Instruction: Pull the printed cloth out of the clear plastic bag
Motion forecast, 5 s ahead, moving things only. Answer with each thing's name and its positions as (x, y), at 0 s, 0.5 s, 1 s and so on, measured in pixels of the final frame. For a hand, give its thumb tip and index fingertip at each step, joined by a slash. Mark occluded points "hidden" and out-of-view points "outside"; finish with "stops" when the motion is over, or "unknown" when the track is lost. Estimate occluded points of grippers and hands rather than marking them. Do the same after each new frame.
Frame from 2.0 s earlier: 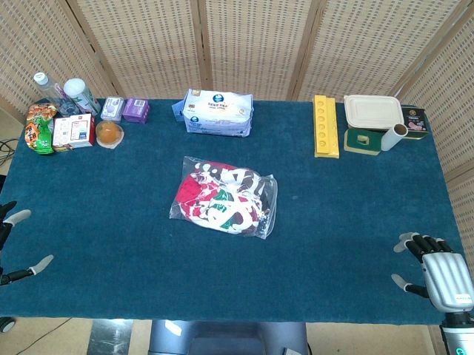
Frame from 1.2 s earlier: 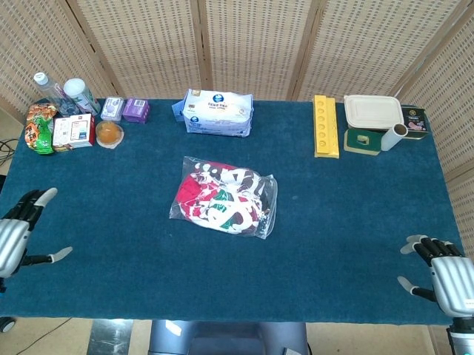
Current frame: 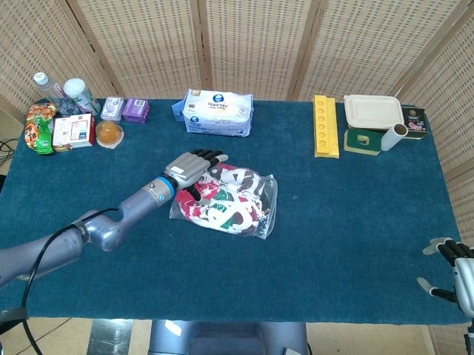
clear plastic bag: (224, 197) (230, 198) (242, 199) (250, 193) (248, 182) (231, 205) (243, 214) (255, 216) stops
red, white and green printed cloth: (222, 198) (228, 200) (241, 203) (249, 197) (245, 186) (228, 209) (238, 220) (251, 220) (256, 220) stops
left robot hand: (205, 203)/(227, 157) (235, 201)/(250, 160) (247, 199)/(256, 169) (256, 192)/(261, 168) (243, 190)/(250, 169) (218, 214)/(232, 193) (229, 224)/(244, 203) (241, 224)/(256, 202) (251, 225)/(265, 203) (254, 227)/(268, 205) (249, 228)/(263, 205)
right robot hand: (418, 279)/(424, 252) (424, 280)/(431, 253) (425, 279)/(433, 253) (423, 279)/(431, 253) (412, 271)/(418, 245) (376, 249)/(380, 221) (330, 244)/(327, 219) (310, 246)/(304, 220) (303, 248)/(298, 222) (298, 246)/(293, 220) (303, 236)/(297, 210)

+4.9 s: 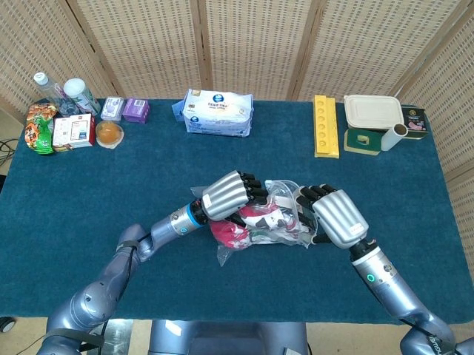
clear plastic bag: (256, 217) (253, 217) (253, 214) (250, 212) (245, 212) (243, 212) (244, 212) (248, 215) (246, 218) (256, 223) (260, 223)
red, white and green printed cloth: (256, 223) (250, 223) (252, 220) (252, 217) (247, 218) (245, 220) (247, 220) (249, 220) (247, 223) (256, 223) (259, 223)
left robot hand: (251, 229)/(265, 206) (240, 226)/(255, 204) (245, 224)/(260, 200) (248, 221)/(261, 197) (250, 220)/(264, 196) (250, 223)/(264, 198) (251, 223)/(264, 197) (247, 221)/(258, 195) (241, 221)/(254, 195) (233, 224)/(267, 175) (208, 203)/(227, 153)
right robot hand: (301, 238)/(295, 211) (307, 229)/(302, 206) (297, 238)/(290, 214) (295, 240)/(288, 214) (290, 242)/(284, 217) (285, 243)/(280, 218) (283, 239)/(279, 217) (284, 240)/(281, 223) (286, 243)/(282, 226) (289, 240)/(285, 224) (295, 236)/(292, 221)

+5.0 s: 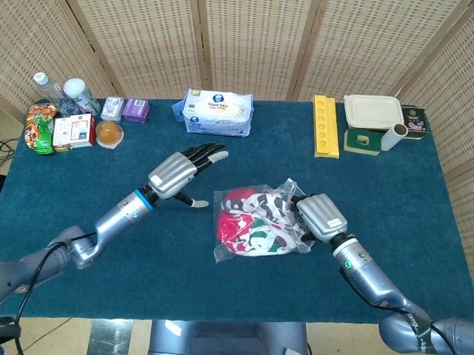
clear plastic bag: (260, 223) (261, 223) (261, 223) (261, 224) (263, 224) (266, 224) (266, 223) (258, 222) (234, 218) (189, 210) (166, 212)
red, white and green printed cloth: (259, 223) (261, 223) (261, 223) (261, 224) (263, 224) (266, 224) (267, 223) (259, 222) (249, 219) (272, 217) (298, 216)
left robot hand: (208, 203)/(227, 153) (172, 206)/(191, 162) (173, 207)/(191, 170) (199, 210)/(217, 177) (220, 211)/(237, 183) (226, 210)/(240, 186) (229, 209)/(239, 189) (214, 205)/(219, 191) (175, 199)/(177, 192) (130, 189)/(132, 184) (111, 195)/(110, 189)
right robot hand: (295, 236)/(292, 221) (295, 239)/(291, 223) (295, 239)/(291, 223) (297, 239)/(293, 224) (301, 239)/(296, 224) (304, 237)/(300, 223) (306, 237)/(301, 223) (301, 240)/(296, 225) (297, 239)/(293, 223) (318, 229)/(316, 214) (344, 223)/(343, 208)

